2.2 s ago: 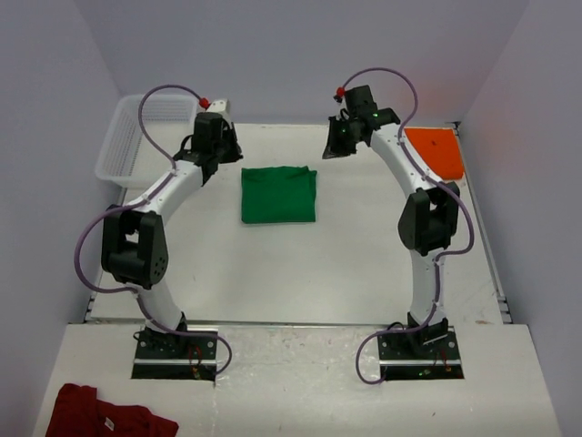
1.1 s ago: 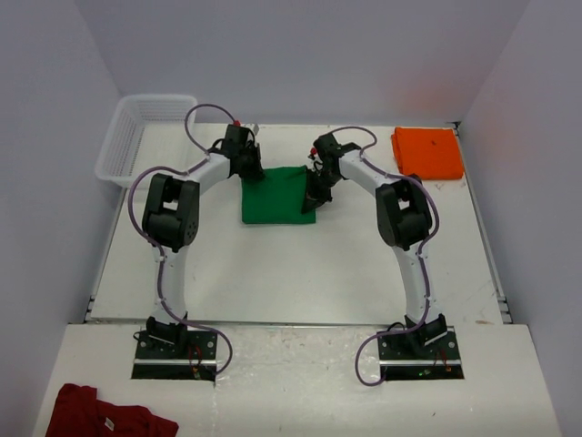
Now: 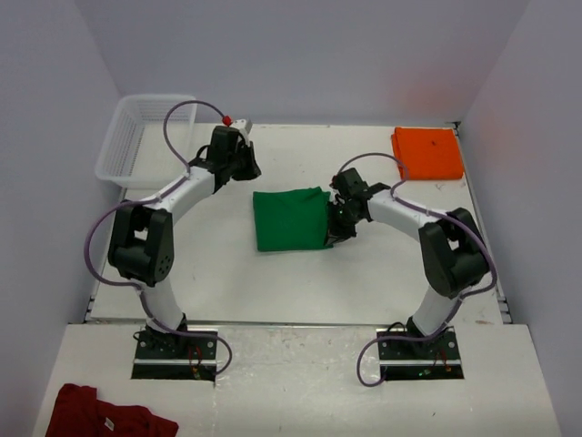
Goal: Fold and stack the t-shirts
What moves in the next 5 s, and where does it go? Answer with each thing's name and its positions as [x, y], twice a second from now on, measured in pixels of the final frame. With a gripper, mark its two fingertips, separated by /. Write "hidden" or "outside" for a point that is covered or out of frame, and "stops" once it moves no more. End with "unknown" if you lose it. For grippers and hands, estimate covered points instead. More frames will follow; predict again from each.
folded green t-shirt: [293, 219] [293, 219] [294, 219] [293, 220] [292, 222] [294, 224] [295, 226] [295, 228] [295, 229] [307, 218] [331, 192]
robot's left gripper: [261, 172]/[261, 172] [293, 186]/[293, 186] [297, 213]/[297, 213] [300, 233]/[300, 233] [299, 237]/[299, 237] [302, 238]/[302, 238] [303, 241]/[303, 241] [304, 242]/[304, 242] [303, 243]/[303, 243] [306, 224]/[306, 224] [297, 235]/[297, 235]
robot's right gripper: [325, 243]/[325, 243] [321, 215]/[346, 218] [319, 207]/[342, 212] [321, 215]/[344, 222] [317, 219]/[338, 227] [314, 218]/[334, 228] [309, 218]/[327, 229] [313, 225]/[323, 231] [318, 231]/[318, 231] [327, 214]/[327, 214] [350, 182]/[350, 182]

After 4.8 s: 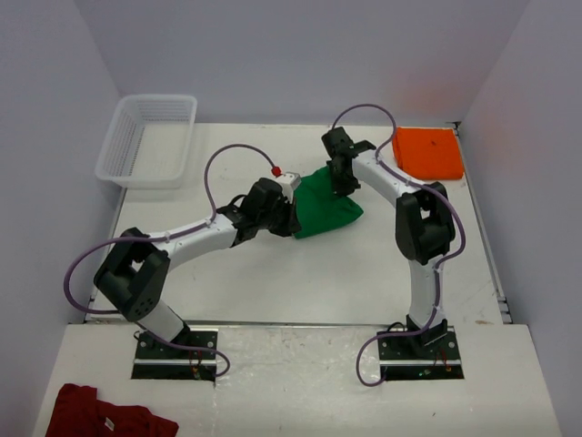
folded green t-shirt: [325, 202] [341, 175] [385, 147] [384, 149] [394, 150] [399, 149] [402, 145] [413, 148] [415, 154] [419, 152] [425, 153]
robot's left gripper: [301, 229]/[301, 229] [294, 243]/[294, 243] [295, 244]/[295, 244] [295, 247]/[295, 247] [295, 248]/[295, 248] [295, 249]/[295, 249] [295, 250]/[295, 250] [294, 252]/[294, 252] [292, 259]/[292, 259] stops
robot's right gripper: [343, 195]/[343, 195] [362, 161]/[362, 161] [393, 131]/[393, 131] [399, 130]/[399, 130] [407, 131]/[407, 131] [413, 129]/[413, 129] [418, 125]/[418, 125] [431, 127]/[431, 127] [431, 135]/[431, 135] [441, 131]/[441, 131] [450, 136]/[450, 136]

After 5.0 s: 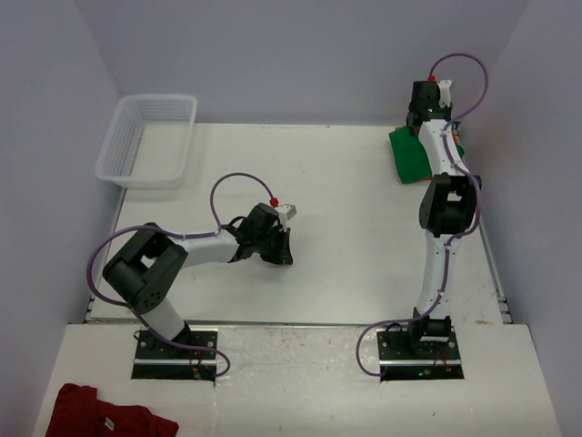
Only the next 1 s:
robot's right gripper: [450, 136]/[450, 136] [453, 137]/[453, 137] [448, 142]/[471, 141]

